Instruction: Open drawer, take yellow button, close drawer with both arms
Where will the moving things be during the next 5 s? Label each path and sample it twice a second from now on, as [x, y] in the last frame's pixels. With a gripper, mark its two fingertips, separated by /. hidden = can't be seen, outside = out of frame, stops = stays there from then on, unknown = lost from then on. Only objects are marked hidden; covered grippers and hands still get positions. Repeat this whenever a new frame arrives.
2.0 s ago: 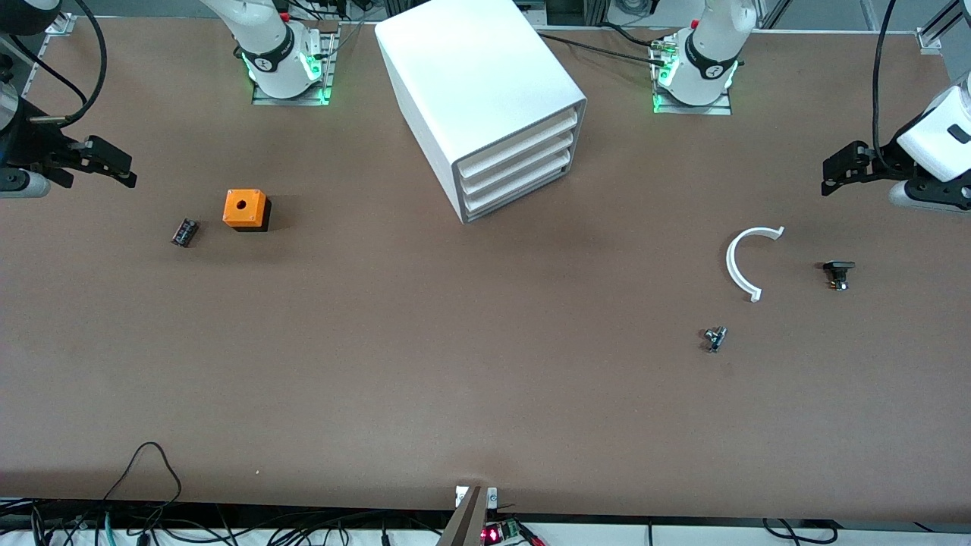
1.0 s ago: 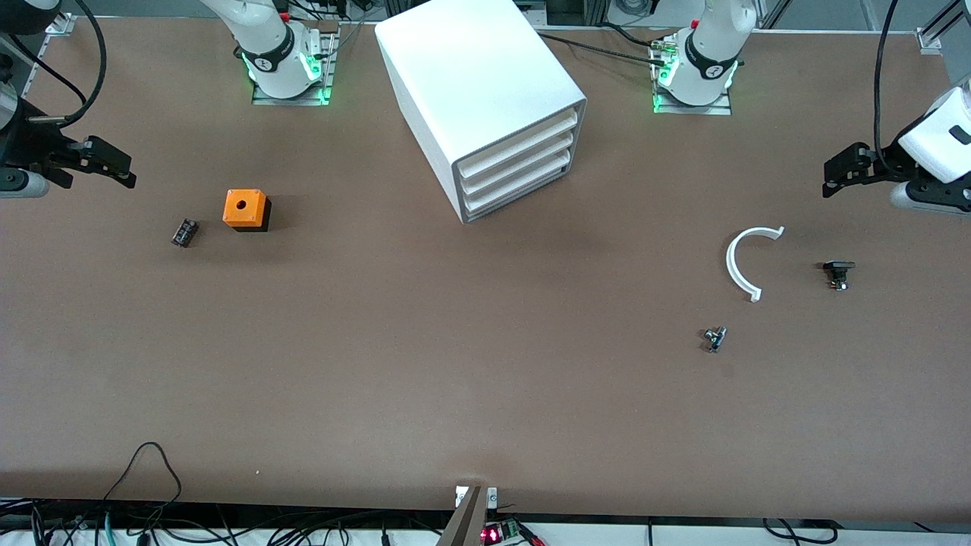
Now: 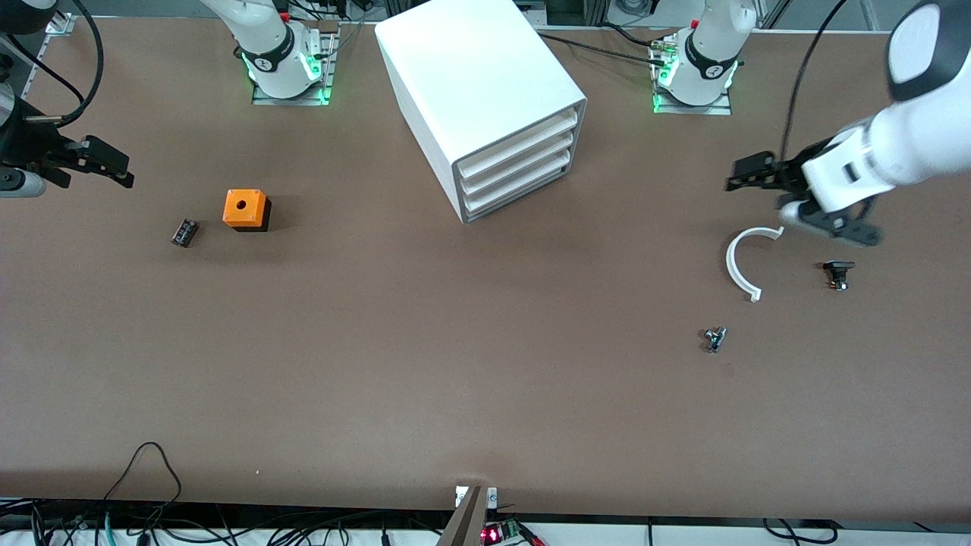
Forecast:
white drawer: [493, 97] [493, 97] [493, 97] [493, 97] [522, 146] [534, 167] [538, 176] [542, 184] stops
yellow button with black body: hidden hidden hidden hidden [523, 170] [526, 177] [530, 186] [534, 194] stops
robot's left gripper: [729, 186]/[775, 203] [603, 169]/[625, 184] [534, 131]/[554, 146] [532, 130]/[544, 138] [556, 167]/[559, 169] [582, 217]/[593, 222] [666, 254]/[696, 269] [802, 212]/[853, 228] [851, 195]/[911, 198] [857, 195]/[918, 197] [868, 193]/[931, 195]
robot's right gripper: [70, 182]/[128, 183] [70, 182]/[128, 183] [69, 181]/[126, 182] [74, 183]/[131, 184] [73, 183]/[130, 184] [104, 199]/[156, 199] [185, 239]/[236, 225] [304, 245]/[348, 214] [425, 203]/[452, 159] [495, 205]/[510, 160] [518, 218]/[524, 173]

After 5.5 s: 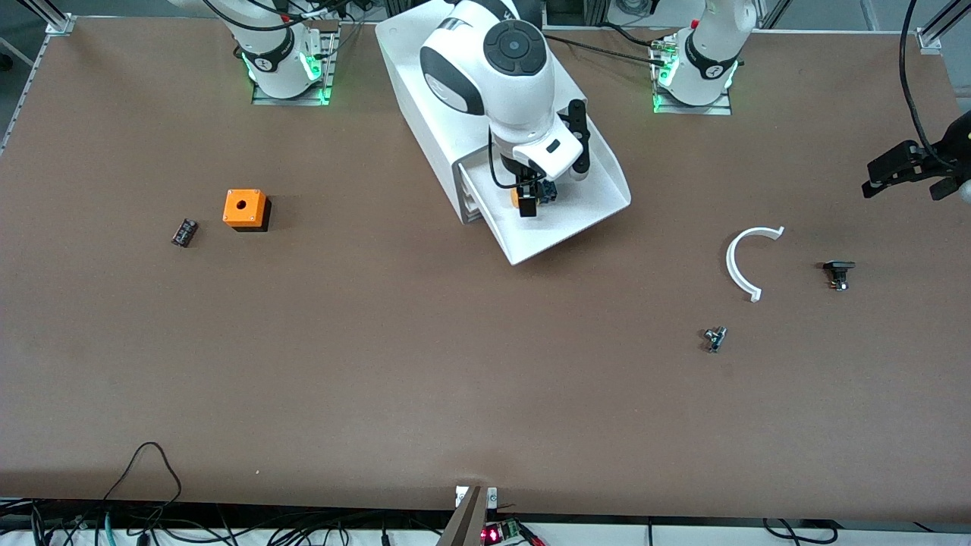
white drawer: [542, 184] [542, 184] [542, 184] [542, 184] [542, 184] [542, 184] [542, 184] [523, 150] [503, 115] [494, 100] [493, 97]
yellow button with black body: [534, 194] [534, 194] [534, 194] [536, 192] [537, 190] [481, 221] [392, 280] [321, 298] [251, 314] [233, 315] [238, 307]
robot's left gripper: [867, 193]/[930, 195] [867, 193]/[930, 195] [869, 193]/[933, 195] [863, 196]/[926, 199] [851, 202]/[915, 207] [820, 230]/[879, 231] [674, 284]/[718, 271] [587, 256]/[626, 240] [536, 186]/[579, 180] [522, 161]/[564, 158] [590, 231]/[635, 226]
robot's right gripper: [527, 212]/[526, 169] [529, 214]/[527, 172] [531, 211]/[529, 179] [534, 203]/[532, 184] [538, 204]/[536, 184] [480, 238]/[485, 216] [376, 286]/[395, 268] [264, 312]/[289, 303] [218, 322]/[242, 316] [221, 315]/[242, 311] [231, 308]/[251, 305]

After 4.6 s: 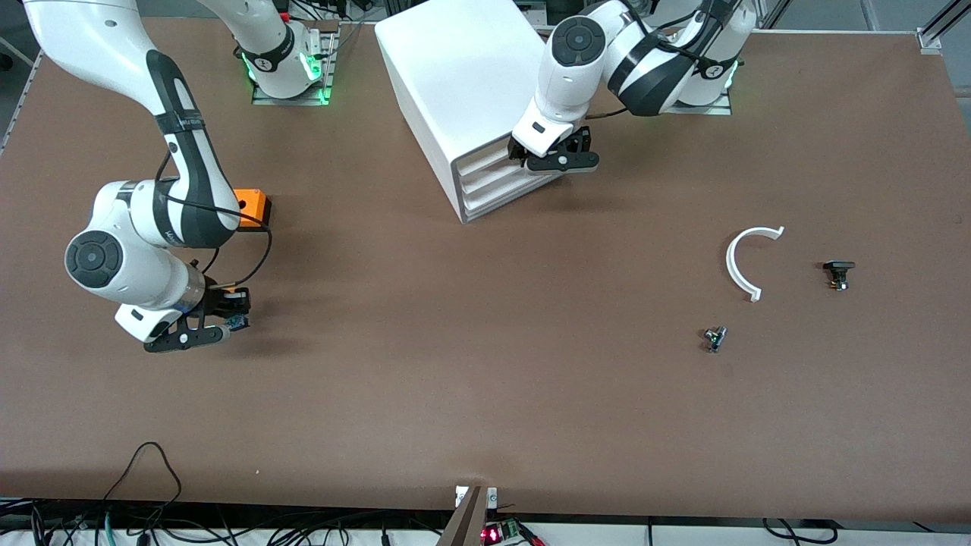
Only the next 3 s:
robot's left gripper: [523, 163]/[565, 160] [641, 254]/[688, 252] [780, 208]/[841, 213] [819, 199]/[882, 206] [822, 205]/[885, 211] stops
robot's right gripper: [221, 312]/[242, 309] [232, 303]/[252, 300] [221, 303]/[240, 300] [221, 301]/[256, 297] [184, 292]/[231, 290] [134, 266]/[190, 267] [52, 235]/[114, 242]

